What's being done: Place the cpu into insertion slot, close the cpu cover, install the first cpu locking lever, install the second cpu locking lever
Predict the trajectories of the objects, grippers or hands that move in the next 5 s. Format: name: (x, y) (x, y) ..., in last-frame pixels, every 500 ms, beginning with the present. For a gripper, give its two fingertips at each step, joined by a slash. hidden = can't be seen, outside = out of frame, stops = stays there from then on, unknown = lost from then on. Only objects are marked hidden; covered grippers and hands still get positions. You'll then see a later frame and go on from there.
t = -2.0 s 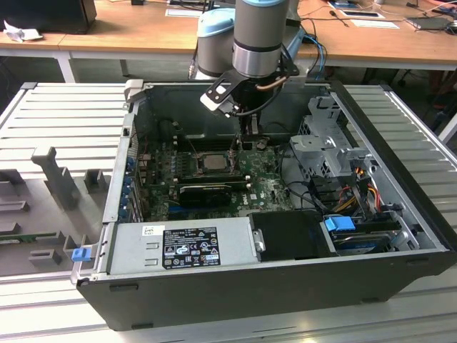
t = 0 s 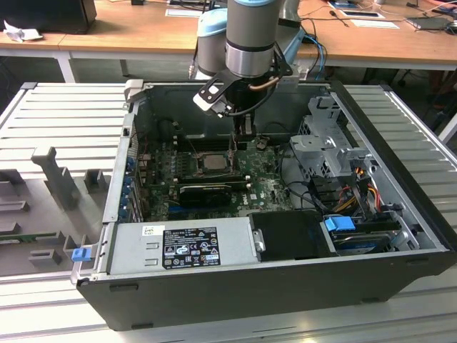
metal cpu cover: (231, 154) (220, 160) (216, 162) stops
cpu locking lever: (233, 144) (232, 144) (231, 144) (230, 144) (226, 144) (222, 146) (218, 149) stops
gripper: (242, 157)/(242, 157) (240, 157)/(240, 157) (239, 157)/(239, 157) (237, 157)/(237, 157) (232, 159)/(232, 159) (228, 162)/(228, 162) (221, 163)/(221, 162) stops

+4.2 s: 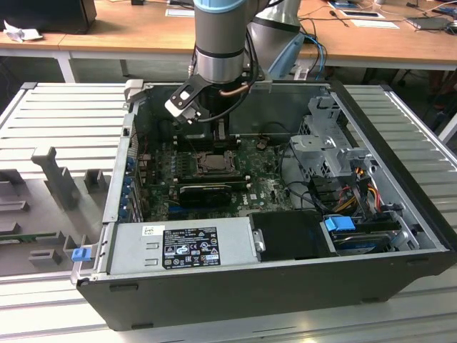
gripper: (220, 162)/(220, 162) (220, 162)/(220, 161) (220, 161)/(220, 161) (220, 160)/(220, 160) (220, 158)/(220, 158) (220, 157)/(220, 157) (220, 156)/(220, 156) (220, 155)/(220, 155) stops

